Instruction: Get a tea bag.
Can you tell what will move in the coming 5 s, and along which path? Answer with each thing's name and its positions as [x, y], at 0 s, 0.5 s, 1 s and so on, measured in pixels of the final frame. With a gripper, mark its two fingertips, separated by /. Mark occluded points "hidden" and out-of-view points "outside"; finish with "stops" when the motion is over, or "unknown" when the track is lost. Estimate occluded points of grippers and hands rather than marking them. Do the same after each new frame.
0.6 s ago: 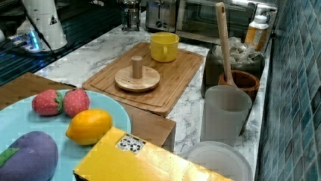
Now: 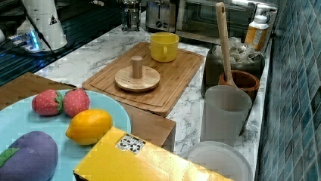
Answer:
translucent tea bag: [237, 46] [237, 46] [237, 46] [237, 46] [237, 46] [237, 46] [237, 46] [237, 46] [237, 46] [237, 37] [237, 22]
black robot gripper: outside outside outside [197, 14]/[229, 14] [207, 22]/[238, 21] [218, 31]/[247, 29] [224, 35]/[247, 34] [230, 38]/[245, 38] [236, 41]/[243, 41] [238, 32]/[242, 33] [236, 16]/[240, 16]

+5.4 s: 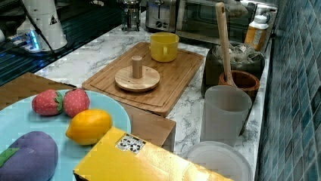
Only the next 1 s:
translucent tea bag: [237, 10] [215, 4] [194, 2]

